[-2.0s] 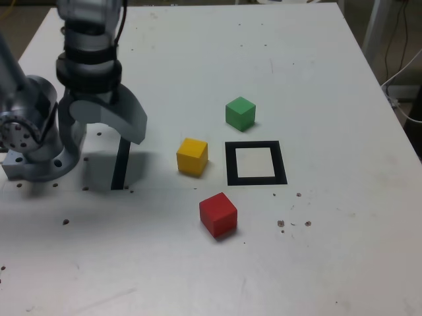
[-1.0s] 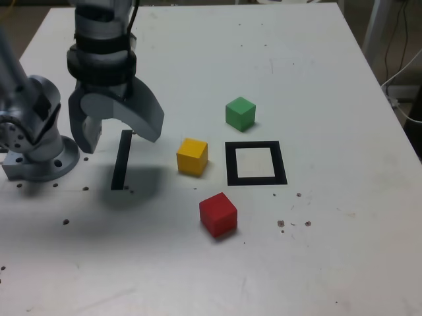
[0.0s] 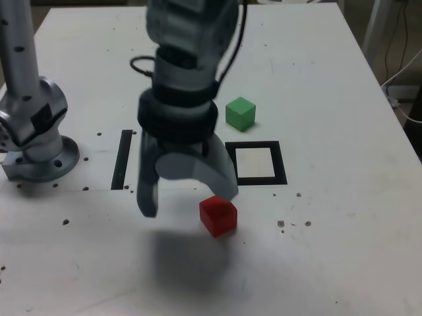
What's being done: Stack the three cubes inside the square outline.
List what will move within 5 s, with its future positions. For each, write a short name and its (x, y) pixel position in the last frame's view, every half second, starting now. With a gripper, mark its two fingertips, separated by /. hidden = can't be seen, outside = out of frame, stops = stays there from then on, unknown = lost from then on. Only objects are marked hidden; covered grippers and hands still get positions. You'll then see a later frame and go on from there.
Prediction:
red cube: (218, 215) (218, 215) (218, 215) (218, 215) (212, 217) (212, 211) (231, 187) (246, 162) (250, 159) (251, 160) (252, 161)
gripper: (224, 207)/(155, 202) (236, 229)/(170, 224) (246, 232)/(188, 225) (211, 227)/(194, 226) (209, 227)/(193, 226) (211, 227)/(196, 225) (235, 201)/(220, 199) (250, 172)/(236, 169) (252, 170)/(239, 167) (293, 180)/(237, 166) (284, 160)/(227, 148)

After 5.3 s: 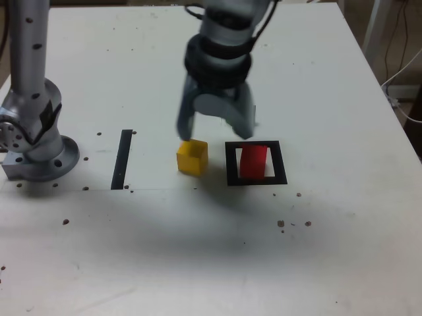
yellow cube: (193, 157) (193, 157) (193, 157) (193, 156) (201, 151) (219, 138) (239, 136) (251, 141) (254, 144) (258, 145) (258, 145)
gripper: (247, 142)/(189, 129) (211, 153)/(159, 133) (199, 165)/(166, 151) (194, 165)/(180, 159) (193, 164)/(180, 159) (213, 142)/(199, 137) (244, 144)/(230, 139) (255, 153)/(241, 147) (287, 163)/(239, 146) (292, 167)/(236, 146) (280, 122)/(221, 106)

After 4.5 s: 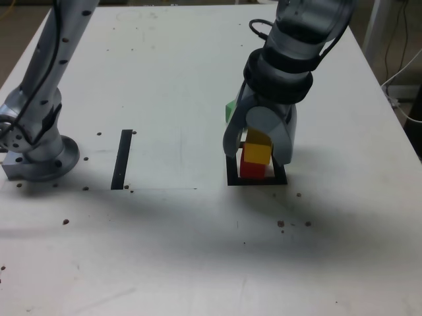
green cube: (241, 114) (241, 114) (241, 114) (241, 114) (242, 114) (245, 114) (248, 105) (255, 93) (264, 90) (260, 108) (259, 122)
gripper: (292, 167)/(236, 146) (280, 122)/(221, 106) (263, 103)/(209, 93) (254, 102)/(210, 102) (256, 117)/(218, 116) (242, 124)/(231, 124) (243, 124)/(233, 124) (255, 104)/(244, 104) (263, 105)/(250, 103) (258, 124)/(245, 121) (290, 143)/(241, 130)

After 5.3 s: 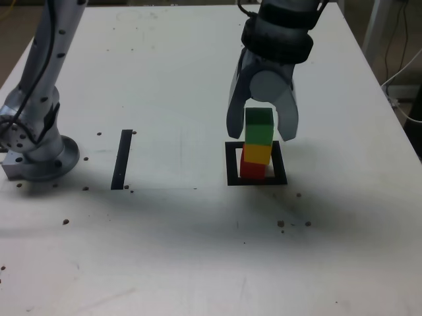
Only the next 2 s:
gripper: (300, 146)/(239, 130) (277, 116)/(214, 104) (198, 103)/(134, 96) (129, 140)/(68, 130) (126, 155)/(67, 144)

